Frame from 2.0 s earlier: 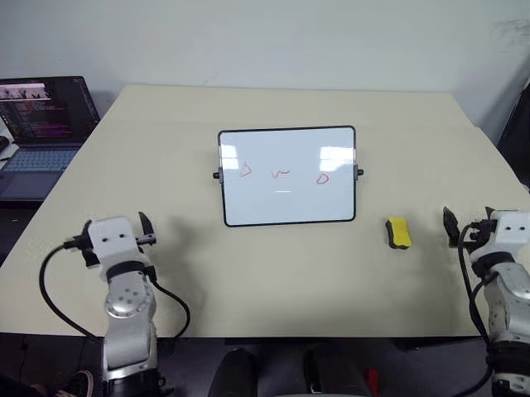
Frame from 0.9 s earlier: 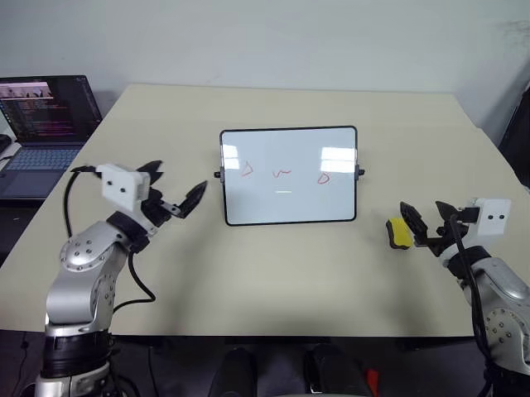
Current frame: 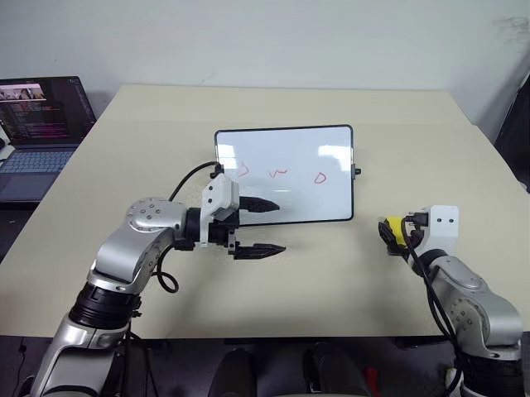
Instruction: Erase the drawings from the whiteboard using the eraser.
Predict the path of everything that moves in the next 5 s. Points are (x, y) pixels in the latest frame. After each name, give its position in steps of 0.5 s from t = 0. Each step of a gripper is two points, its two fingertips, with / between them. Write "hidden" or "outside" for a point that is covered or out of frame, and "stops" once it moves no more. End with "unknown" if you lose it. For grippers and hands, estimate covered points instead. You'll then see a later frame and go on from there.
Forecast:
yellow and black eraser: (397, 232) (397, 232) (396, 230) (379, 225) (316, 210) (264, 176) (247, 163) (239, 167) (246, 180) (249, 185) (253, 179)
left gripper: (280, 208)/(287, 248) (277, 214)/(283, 253) (266, 215)/(276, 252) (241, 213)/(258, 244) (190, 210)/(217, 236) (155, 183)/(189, 204) (175, 186)/(203, 208) (180, 184)/(207, 206) (184, 184)/(210, 207) (188, 187)/(213, 210) (189, 189)/(214, 212)
right gripper: (379, 222)/(411, 220) (381, 221)/(410, 220) (382, 220)/(402, 217) (361, 217)/(382, 212) (296, 209)/(314, 195) (247, 179)/(263, 163) (233, 166)/(249, 152) (226, 171)/(241, 157) (234, 184)/(248, 170) (236, 188)/(250, 174) (241, 181)/(255, 167)

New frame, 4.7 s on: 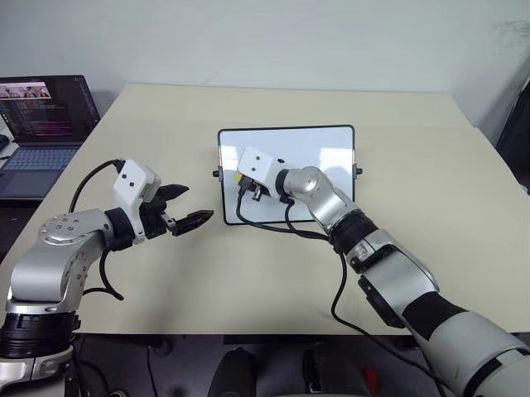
yellow and black eraser: (249, 181) (256, 178) (257, 174) (252, 171) (260, 168) (295, 186) (307, 196) (279, 177) (276, 181) (280, 177) (290, 171)
left gripper: (190, 188)/(214, 211) (189, 190)/(214, 213) (188, 193)/(213, 216) (188, 195)/(213, 217) (192, 191)/(217, 214) (207, 183)/(231, 208) (219, 183)/(242, 208) (223, 187)/(244, 212) stops
right gripper: (238, 184)/(251, 170) (244, 180)/(258, 166) (245, 177)/(259, 163) (239, 173)/(253, 159) (244, 169)/(260, 155) (276, 187)/(293, 172) (290, 197)/(306, 182) (265, 180)/(281, 166) (264, 185)/(278, 171) (268, 180)/(283, 167) (278, 172)/(293, 161)

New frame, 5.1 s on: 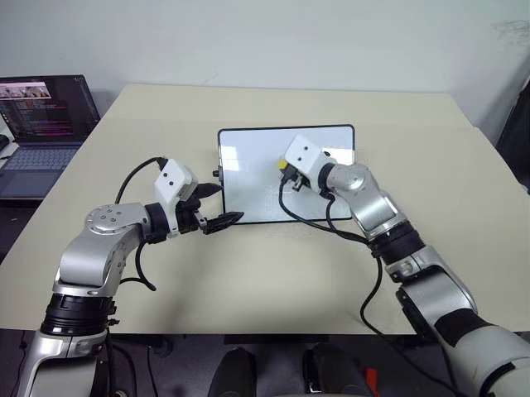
yellow and black eraser: (292, 170) (294, 171) (295, 176) (322, 201) (337, 219) (325, 178) (330, 178) (323, 180) (324, 180) (329, 194) (330, 195)
left gripper: (224, 187)/(245, 213) (224, 187)/(245, 213) (225, 187)/(246, 213) (232, 186)/(252, 213) (247, 182)/(265, 211) (258, 181)/(275, 211) (260, 183)/(276, 214) (259, 184)/(275, 214) (258, 185)/(274, 215) (258, 186)/(274, 216) (257, 190)/(273, 219)
right gripper: (280, 170)/(295, 159) (281, 172)/(296, 161) (283, 178)/(297, 165) (305, 203)/(322, 189) (319, 218)/(336, 204) (312, 176)/(329, 166) (318, 177)/(334, 166) (311, 181)/(326, 170) (312, 181)/(328, 170) (316, 194)/(332, 183) (317, 196)/(334, 184)

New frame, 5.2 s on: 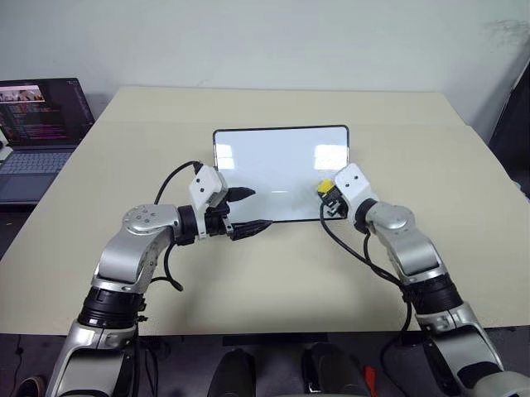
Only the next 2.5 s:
yellow and black eraser: (330, 192) (370, 211) (385, 222) stops
left gripper: (256, 192)/(272, 222) (250, 196)/(268, 227) (301, 204)/(308, 242) (320, 214)/(322, 255) (296, 211)/(306, 251) (140, 216)/(184, 220)
right gripper: (317, 192)/(334, 180) (356, 207)/(375, 198) (373, 217)/(393, 211) (376, 212)/(395, 208) (370, 203)/(402, 203) (398, 218)/(440, 216)

